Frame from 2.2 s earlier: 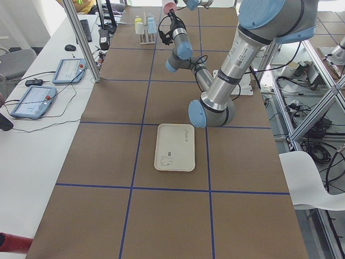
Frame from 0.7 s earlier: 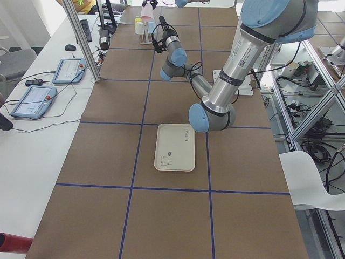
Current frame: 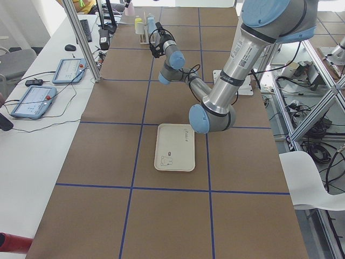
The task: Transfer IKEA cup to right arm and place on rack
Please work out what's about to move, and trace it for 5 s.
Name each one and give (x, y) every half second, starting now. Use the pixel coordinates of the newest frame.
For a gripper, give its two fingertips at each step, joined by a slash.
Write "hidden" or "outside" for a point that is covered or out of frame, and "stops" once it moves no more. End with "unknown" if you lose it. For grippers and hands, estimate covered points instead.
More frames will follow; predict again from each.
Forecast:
pink cup: (129, 10) (131, 10) (134, 11) (136, 12) (136, 12) (137, 13) (137, 13) (137, 14) (138, 15) stops
robot's right gripper: (127, 8)/(128, 6) (130, 7)/(130, 4) (132, 9)/(132, 5) (133, 11)/(133, 8) (134, 12)/(134, 9) (134, 13)/(134, 9) (134, 13)/(134, 10) (134, 13)/(134, 10) (135, 14)/(135, 11) (136, 17)/(136, 13) (137, 18)/(137, 14)

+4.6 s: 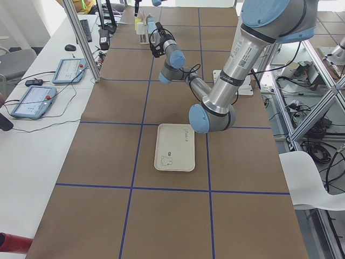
robot's left gripper: (162, 34)/(158, 24) (162, 34)/(158, 24) (162, 33)/(158, 23) (161, 33)/(157, 23) (152, 50)/(152, 37) (132, 82)/(135, 69) (105, 125)/(115, 112) (105, 165)/(118, 151) (133, 173)/(143, 156) (142, 170)/(152, 153) (146, 163)/(157, 147)
robot's right gripper: (136, 17)/(136, 13) (138, 19)/(138, 15) (138, 20)/(138, 15) (136, 17)/(136, 12) (136, 9)/(137, 5) (149, 8)/(149, 4) (160, 9)/(159, 5) (162, 7)/(160, 3) (159, 2)/outside stops

